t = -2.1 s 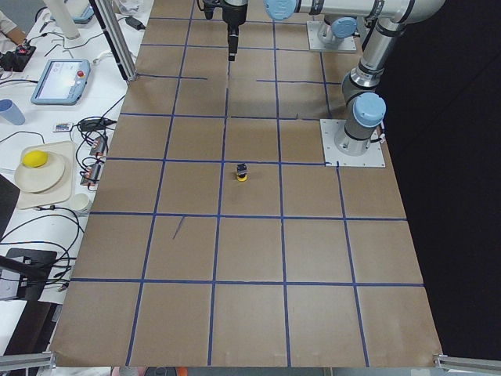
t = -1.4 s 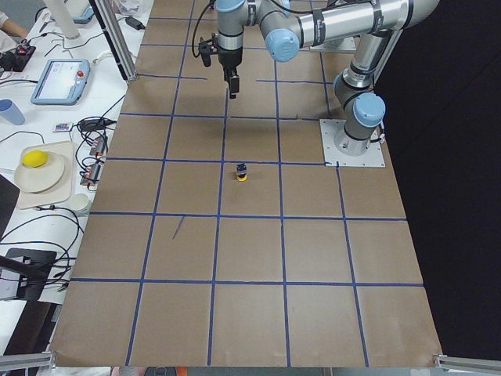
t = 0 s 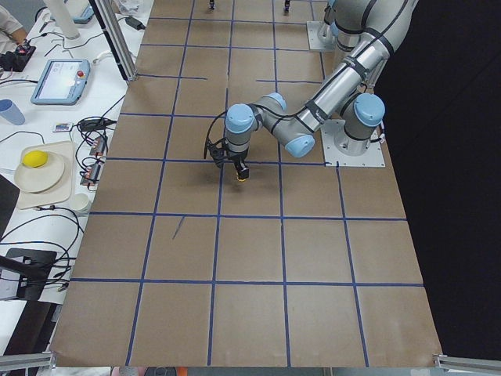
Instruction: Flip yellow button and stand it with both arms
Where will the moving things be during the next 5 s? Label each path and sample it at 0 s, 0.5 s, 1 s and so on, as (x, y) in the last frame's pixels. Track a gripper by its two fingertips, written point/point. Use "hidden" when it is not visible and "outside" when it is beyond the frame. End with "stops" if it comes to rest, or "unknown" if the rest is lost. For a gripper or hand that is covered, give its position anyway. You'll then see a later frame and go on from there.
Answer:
robot's left gripper: (241, 178)/(231, 160) (244, 179)/(234, 161) (247, 174)/(240, 162) (245, 171)/(241, 165) (240, 150)/(235, 145) (235, 100)/(228, 96) (238, 51)/(230, 49) (237, 20)/(229, 19) (237, 7)/(229, 7) outside outside
robot's right gripper: outside outside (237, 1)/outside (237, 1)/outside (234, 2)/outside (228, 1)/outside outside outside outside stops

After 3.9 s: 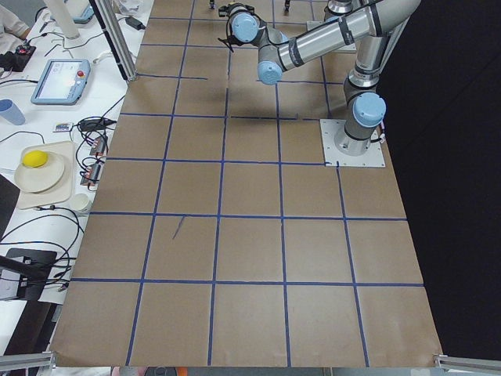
robot's left gripper: (236, 8)/(229, 9) (240, 0)/(232, 1) outside outside outside outside outside outside outside (235, 7)/(215, 2) (233, 20)/(214, 11)
robot's right gripper: outside outside outside outside outside outside/(242, 0) outside/(241, 1) outside outside outside outside

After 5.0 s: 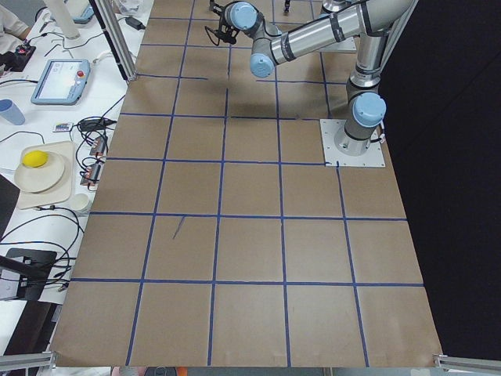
robot's left gripper: (233, 21)/(214, 12) (243, 37)/(225, 25) (252, 48)/(236, 35) (252, 54)/(241, 39) (246, 59)/(241, 42) (246, 65)/(243, 47) (249, 68)/(246, 49) stops
robot's right gripper: outside outside outside outside outside (252, 3)/(245, 2) (253, 4)/(246, 3) (256, 3)/(245, 2) outside outside outside

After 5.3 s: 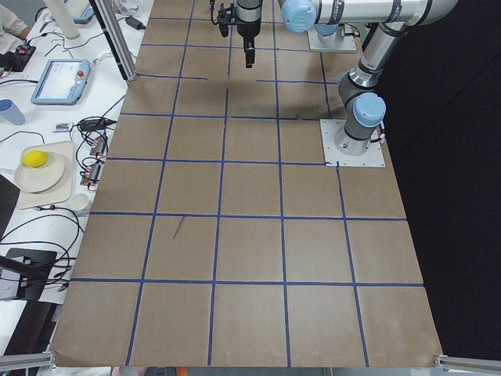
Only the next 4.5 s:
robot's right gripper: outside outside (238, 0)/outside outside outside outside outside outside stops

